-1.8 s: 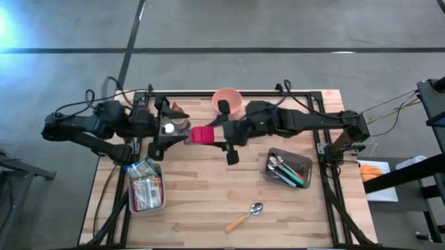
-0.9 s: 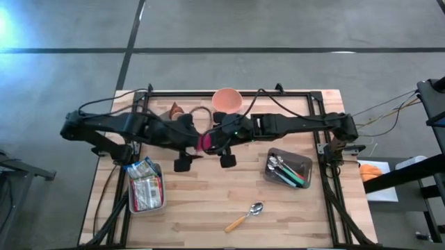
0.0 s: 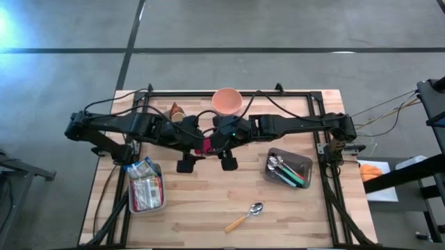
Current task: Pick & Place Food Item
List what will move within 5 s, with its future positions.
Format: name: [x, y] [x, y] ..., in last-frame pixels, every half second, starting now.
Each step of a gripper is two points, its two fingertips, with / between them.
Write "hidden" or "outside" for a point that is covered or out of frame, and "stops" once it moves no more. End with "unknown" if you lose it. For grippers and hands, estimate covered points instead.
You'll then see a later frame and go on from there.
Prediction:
pink-capped spice bottle: [204, 146] [204, 147] [201, 144] [179, 126] [163, 113] [163, 111] [167, 110] hidden hidden hidden [168, 111]
robot's left gripper: [206, 140]/[205, 157] [206, 142]/[205, 154] [203, 139]/[204, 150] [176, 123]/[182, 132] [153, 112]/[162, 115] [152, 112]/[161, 113] [159, 110]/[168, 111] [165, 111]/[173, 113] [165, 115]/[174, 117] [167, 114]/[175, 117] [164, 117]/[171, 121]
robot's right gripper: [208, 154]/[207, 145] [207, 154]/[205, 146] [207, 156]/[204, 137] [212, 146]/[214, 128] [228, 151]/[231, 133] [236, 153]/[239, 136] [248, 152]/[252, 135] [254, 152]/[258, 136] stops

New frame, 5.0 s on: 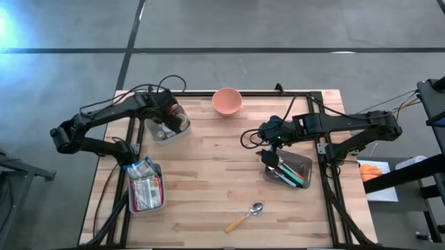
pink-capped spice bottle: [168, 111] [168, 112] [167, 113] [164, 113] [161, 113] [159, 115] [159, 115] [158, 116] [156, 118] [154, 118] [153, 119]
white-capped bottle: [168, 128] [167, 129] [166, 129] [164, 129] [162, 129] stops
robot's left gripper: [164, 117]/[171, 121] [164, 118]/[171, 122] [163, 117]/[171, 121] [160, 117]/[167, 121] [156, 119]/[164, 122] [155, 118]/[164, 122] [155, 118]/[164, 122] [152, 118]/[165, 124] [154, 120]/[162, 123] [150, 116]/[157, 121] [147, 116]/[154, 121]
robot's right gripper: [256, 154]/[260, 138] [256, 155]/[260, 139] [257, 155]/[260, 139] [257, 155]/[260, 139] [257, 155]/[260, 140] [257, 158]/[260, 142] [257, 158]/[260, 142] [257, 158]/[260, 142] [257, 159]/[260, 142] [258, 162]/[260, 146] [259, 165]/[260, 149]

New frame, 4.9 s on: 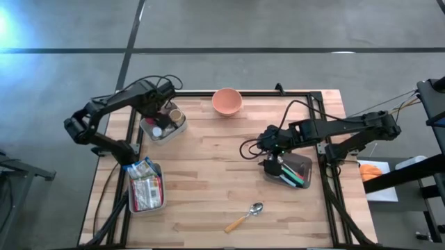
robot's left gripper: [147, 116]/[154, 121] [147, 118]/[152, 125] [145, 117]/[153, 126] [143, 109]/[152, 120] [150, 114]/[161, 120] [159, 117]/[167, 121] [159, 118]/[166, 122] [159, 117]/[166, 121] [152, 108]/[160, 113] [164, 125]/[171, 131] [155, 128]/[162, 134]

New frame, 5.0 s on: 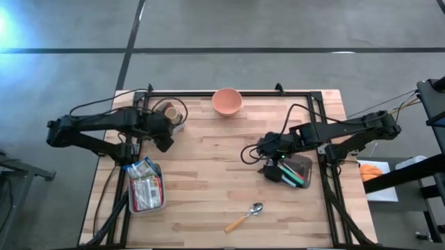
robot's right gripper: [258, 173]/[259, 157] [258, 174]/[258, 158] [258, 174]/[258, 158] [260, 179]/[259, 162] [260, 180]/[259, 163] [261, 182]/[259, 165] [260, 183]/[258, 166] [262, 186]/[259, 169] [263, 188]/[260, 171] stops

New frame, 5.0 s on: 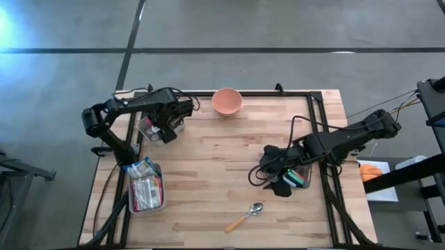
robot's left gripper: [153, 124]/[158, 132] [154, 123]/[159, 131] [154, 122]/[160, 133] [153, 116]/[162, 128] [178, 126]/[186, 136] [182, 140]/[189, 154] stops
robot's right gripper: [264, 189]/[260, 172] [264, 189]/[260, 172] [264, 190]/[260, 173] [262, 189]/[259, 172] [247, 196]/[246, 180] [241, 226]/[238, 210] [241, 238]/[237, 220] [241, 236]/[238, 219] [237, 235]/[235, 217] [234, 235]/[236, 218] [236, 228]/[239, 211]

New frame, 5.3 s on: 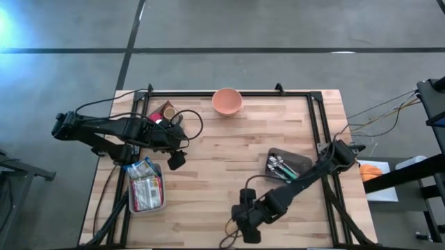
wooden-handled spoon: [245, 217] [245, 217] [245, 217] [247, 216] [250, 214] [261, 210] [270, 218] [279, 222] [284, 219] [284, 213] [284, 208]
robot's right gripper: [240, 229]/[239, 210] [244, 226]/[242, 212] [245, 222]/[243, 213] [246, 222]/[244, 213] [246, 217]/[245, 216] [261, 208]/[260, 207] [272, 225]/[271, 225] [277, 229]/[276, 228] [283, 224]/[282, 224] [286, 220]/[285, 220] [284, 206]/[283, 206]

